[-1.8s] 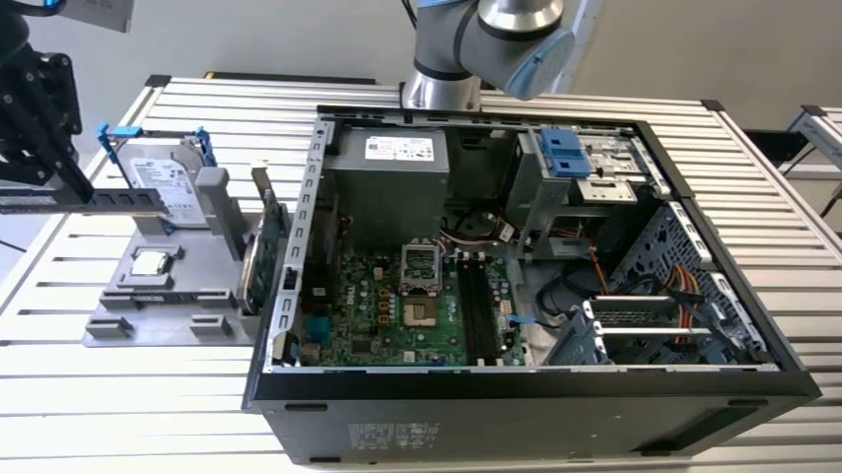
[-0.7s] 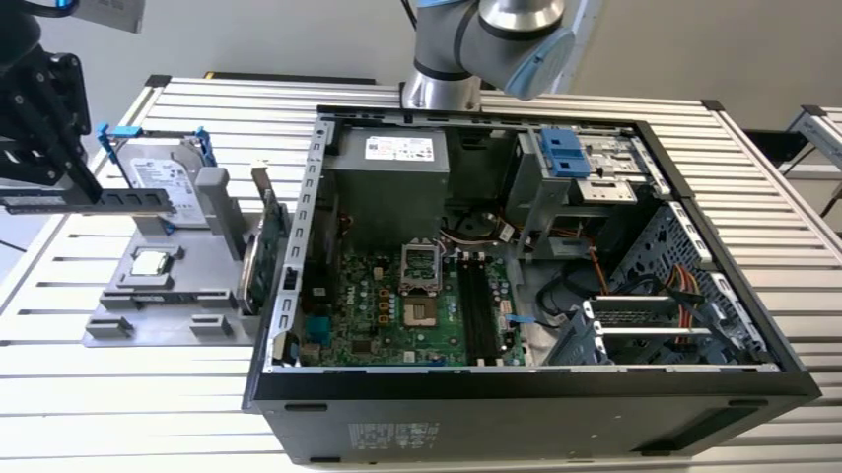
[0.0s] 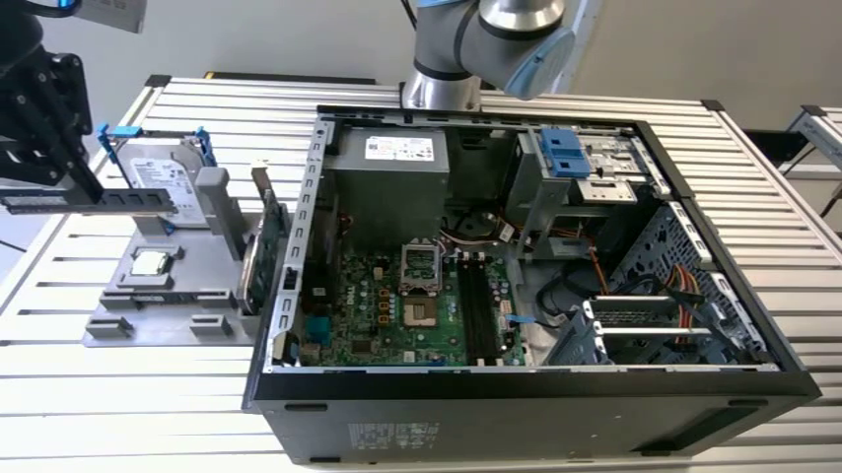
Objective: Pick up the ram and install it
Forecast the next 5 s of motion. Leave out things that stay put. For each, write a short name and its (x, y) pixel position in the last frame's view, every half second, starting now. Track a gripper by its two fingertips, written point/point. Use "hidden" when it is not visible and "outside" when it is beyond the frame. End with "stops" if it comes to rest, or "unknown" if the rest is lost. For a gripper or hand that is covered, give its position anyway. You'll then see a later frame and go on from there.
RAM stick: (86, 201) (90, 201) (95, 201) (98, 201) (102, 201) (107, 201) (114, 201) (120, 201) (124, 201) (128, 201) (132, 201)
gripper: (88, 198)/(88, 198) (90, 198)/(90, 198) (97, 198)/(97, 198) (103, 198)/(103, 198) (107, 198)/(107, 198) (113, 198)/(113, 198) (122, 198)/(122, 198) (126, 199)/(126, 199) (130, 199)/(130, 199) (134, 199)/(134, 199) (138, 199)/(138, 199)

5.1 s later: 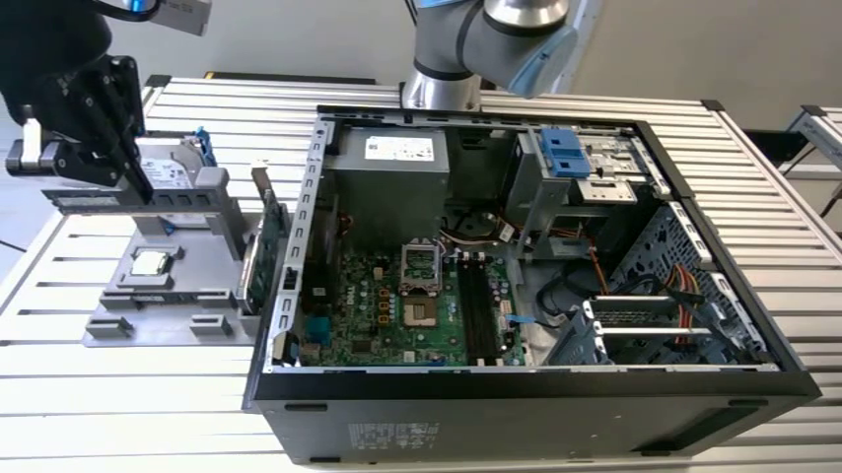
RAM stick: (133, 201) (136, 201) (139, 201) (143, 201) (145, 201) (149, 201) (153, 201) (155, 201) (158, 201) (162, 201) (166, 202)
gripper: (138, 199)/(138, 199) (142, 199)/(142, 199) (146, 199)/(146, 199) (149, 199)/(149, 199) (152, 199)/(152, 199) (155, 199)/(155, 199) (157, 199)/(157, 199) (160, 199)/(160, 199) (163, 199)/(163, 199) (166, 199)/(166, 199) (172, 199)/(172, 199)

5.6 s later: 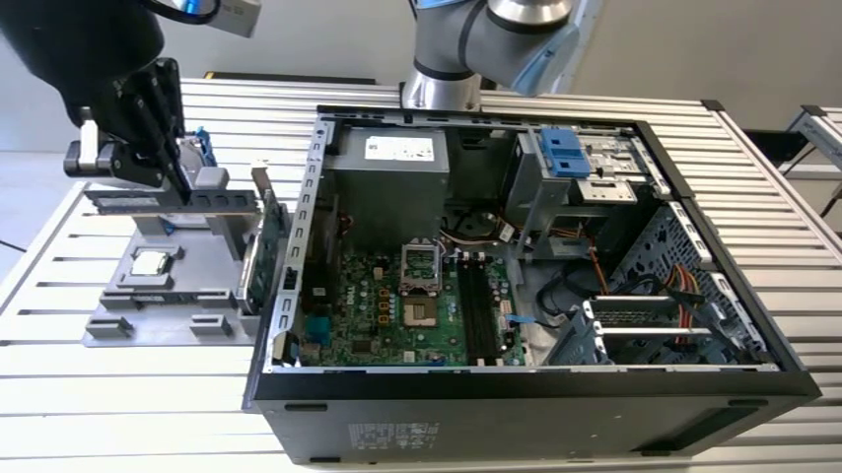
RAM stick: (171, 202) (179, 202) (184, 202) (192, 202) (200, 202) (207, 202) (213, 202) (220, 203) (227, 203) (234, 203) (241, 204)
gripper: (179, 199)/(179, 199) (186, 199)/(186, 199) (191, 199)/(191, 199) (198, 199)/(198, 199) (205, 200)/(205, 200) (212, 200)/(212, 200) (219, 200)/(219, 200) (227, 200)/(227, 200) (234, 200)/(234, 200) (242, 200)/(242, 200) (250, 200)/(250, 200)

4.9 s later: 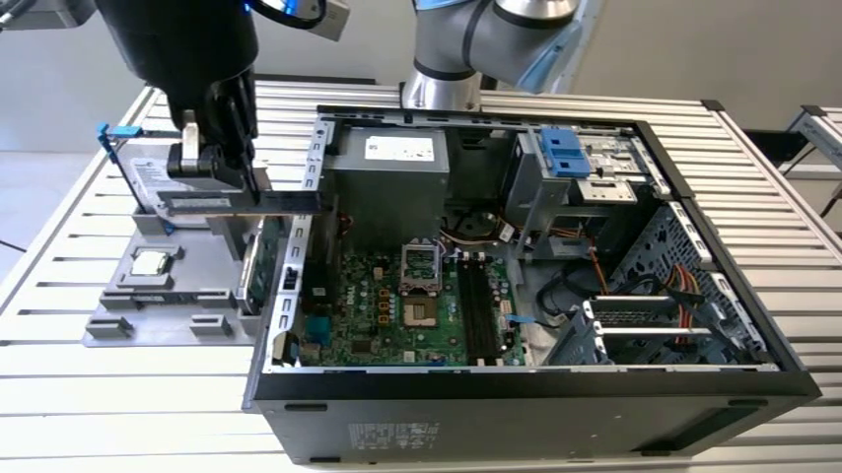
RAM stick: (239, 204) (248, 204) (256, 204) (264, 204) (272, 204) (279, 204) (287, 204) (298, 204) (309, 204) (317, 204) (328, 204)
gripper: (248, 200)/(248, 200) (256, 200)/(256, 200) (263, 200)/(263, 200) (271, 200)/(271, 200) (279, 201)/(279, 201) (288, 201)/(288, 201) (296, 201)/(296, 201) (305, 201)/(305, 201) (315, 201)/(315, 201) (324, 201)/(324, 201) (333, 201)/(333, 201)

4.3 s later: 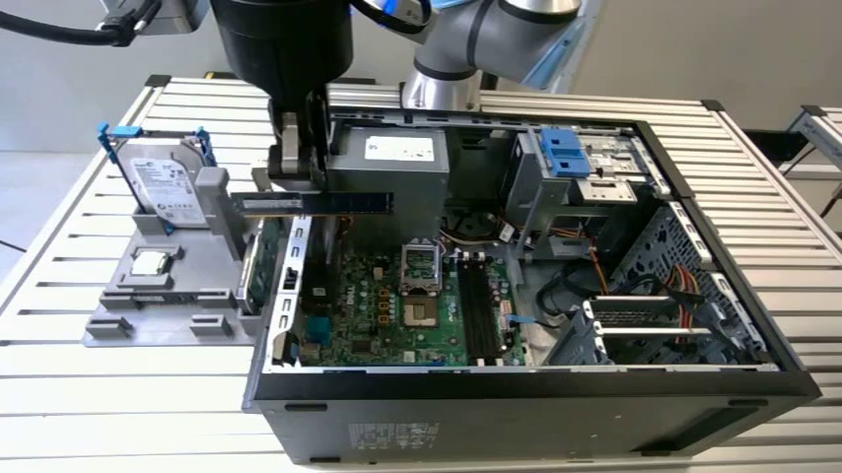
RAM stick: (313, 204) (323, 204) (333, 204) (342, 204) (349, 204) (356, 204) (363, 204) (370, 204) (376, 204) (382, 204) (389, 204)
gripper: (320, 201)/(320, 201) (330, 201)/(330, 201) (339, 201)/(339, 201) (347, 201)/(347, 201) (355, 202)/(355, 202) (362, 202)/(362, 202) (369, 202)/(369, 202) (375, 202)/(375, 202) (383, 202)/(383, 202) (389, 202)/(389, 202) (396, 202)/(396, 202)

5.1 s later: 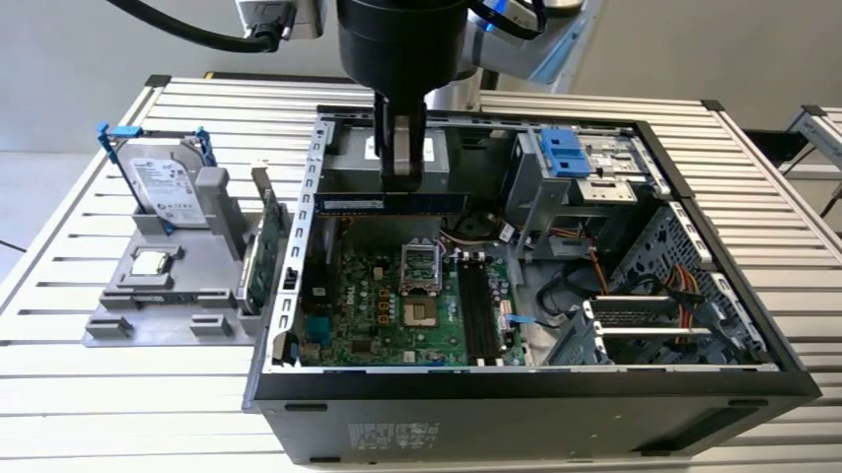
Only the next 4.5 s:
RAM stick: (392, 204) (400, 204) (408, 204) (415, 204) (424, 204) (431, 204) (439, 205) (447, 205) (456, 205) (464, 205)
gripper: (398, 202)/(398, 202) (406, 202)/(406, 202) (414, 202)/(414, 202) (422, 203)/(422, 203) (430, 203)/(430, 203) (438, 203)/(438, 203) (445, 203)/(445, 203) (453, 203)/(453, 203) (461, 203)/(461, 203) (470, 203)/(470, 203)

